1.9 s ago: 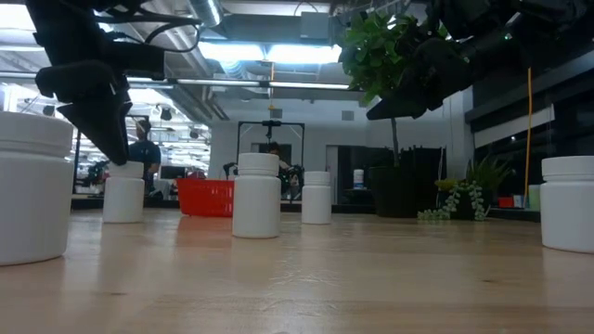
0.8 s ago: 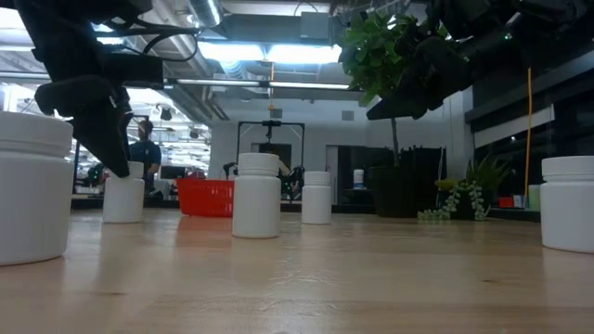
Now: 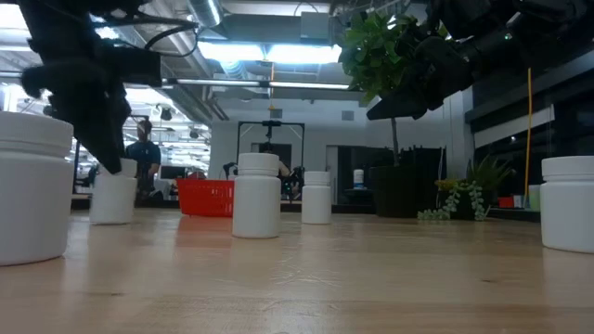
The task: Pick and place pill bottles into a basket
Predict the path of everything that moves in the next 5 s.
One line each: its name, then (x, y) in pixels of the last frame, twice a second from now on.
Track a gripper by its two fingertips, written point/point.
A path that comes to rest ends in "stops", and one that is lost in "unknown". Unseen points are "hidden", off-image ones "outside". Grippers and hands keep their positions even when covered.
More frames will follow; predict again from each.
white pill bottle: (114, 191) (128, 135) (155, 126) (197, 141) (204, 152) (211, 163) (216, 167) (218, 166) (217, 174) (215, 191) (214, 195)
robot's left gripper: (124, 170)/(119, 171) (133, 115)/(126, 107) (159, 112)/(155, 108) (198, 129)/(196, 127) (212, 120)/(213, 120) (213, 150)/(215, 153) (212, 152)/(214, 155) (217, 150)/(219, 152) (215, 161)/(217, 164) (217, 179)/(218, 182) (215, 178)/(218, 182)

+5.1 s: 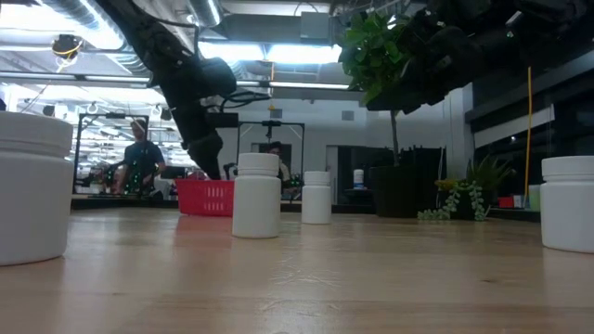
robot's left gripper: (215, 178)/(218, 182) (217, 174)/(221, 179) (218, 174)/(222, 178) (229, 169)/(234, 173) (228, 139)/(233, 143) (236, 89)/(234, 84) (231, 87)/(230, 86) (222, 104)/(222, 104) (209, 123)/(209, 123) (215, 127)/(214, 126) (216, 129)/(214, 125)
robot's right gripper: (369, 108)/(369, 109) (369, 108)/(369, 109) (369, 108)/(369, 109) (369, 108)/(369, 109) (369, 108)/(369, 109) (371, 111)/(370, 111) (382, 115)/(382, 115) (387, 111)/(387, 112) (391, 136)/(390, 136) (375, 167)/(373, 168) (364, 201)/(358, 200)

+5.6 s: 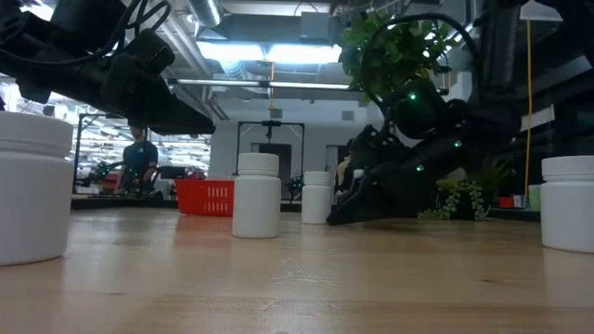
white pill bottle: (316, 198) (316, 198) (316, 198) (316, 198) (316, 198) (316, 198) (316, 198) (316, 198) (316, 198) (317, 197) (334, 169)
robot's right gripper: (327, 227)/(326, 222) (312, 226)/(313, 222) (311, 224)/(313, 221) (311, 224)/(311, 220) (298, 236)/(299, 231) (309, 241)/(308, 235) (312, 245)/(311, 239) (315, 247)/(312, 242) (315, 247)/(312, 242) (314, 245)/(312, 242) (331, 195)/(326, 198)

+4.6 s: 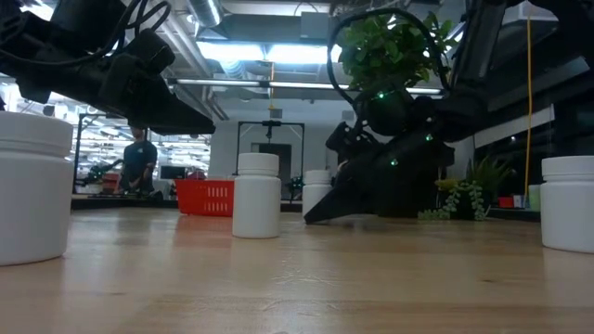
white pill bottle: (317, 197) (339, 162) (347, 112) (345, 80) (342, 71) (344, 75) (344, 72) stops
robot's left gripper: (215, 131)/(213, 126) (216, 130)/(213, 126) (216, 130)/(213, 126) (215, 130)/(213, 126) (217, 127)/(214, 124) (229, 77)/(224, 65) (236, 64)/(233, 44) (270, 50)/(272, 33) (304, 61)/(309, 46) (321, 59)/(326, 44) (329, 63)/(335, 48)
robot's right gripper: (316, 239)/(313, 237) (330, 185)/(326, 189) (336, 124)/(331, 132) (334, 90)/(328, 99) (332, 90)/(327, 99) (332, 93)/(327, 101) (338, 96)/(334, 105) (335, 87)/(331, 97) stops

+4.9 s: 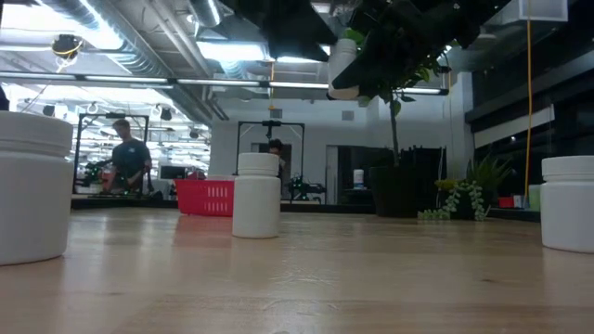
white pill bottle: (344, 69) (342, 68) (331, 69) (327, 65) (328, 64) (328, 64) (323, 64) (300, 64) (269, 77) (252, 101) (240, 130)
robot's left gripper: (329, 60)/(335, 45) (332, 61)/(338, 45) (332, 60)/(338, 44) (330, 62)/(336, 46) (333, 57)/(337, 42) (333, 55)/(335, 45) (330, 57)/(332, 48) (309, 46)/(308, 37) (278, 67)/(278, 62) (256, 87)/(256, 83) (245, 122)/(246, 120)
robot's right gripper: (335, 87)/(331, 96) (332, 85)/(328, 94) (319, 88)/(315, 96) (314, 77)/(311, 86) (317, 82)/(314, 91) (318, 82)/(314, 90) (318, 82)/(314, 91) (327, 78)/(322, 89) (341, 108)/(341, 108) (359, 123)/(358, 124) (361, 130)/(360, 130)

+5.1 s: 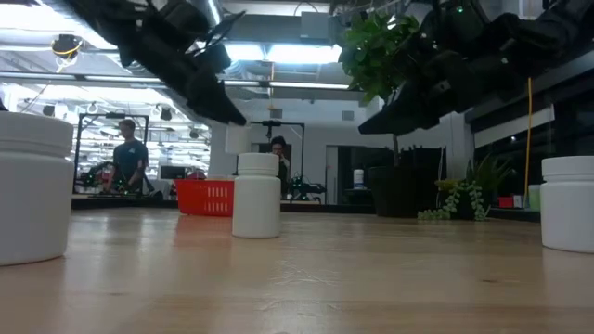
white pill bottle: (238, 135) (229, 150) (227, 168) (231, 187) (235, 194) stops
robot's left gripper: (243, 125)/(245, 123) (235, 141)/(238, 140) (231, 155)/(234, 155) (235, 175)/(239, 176) (238, 182)/(242, 184) (239, 180)/(244, 182) (238, 180)/(245, 182) (238, 180)/(245, 182) (243, 172)/(250, 175) (253, 140)/(259, 141) (246, 92)/(247, 90)

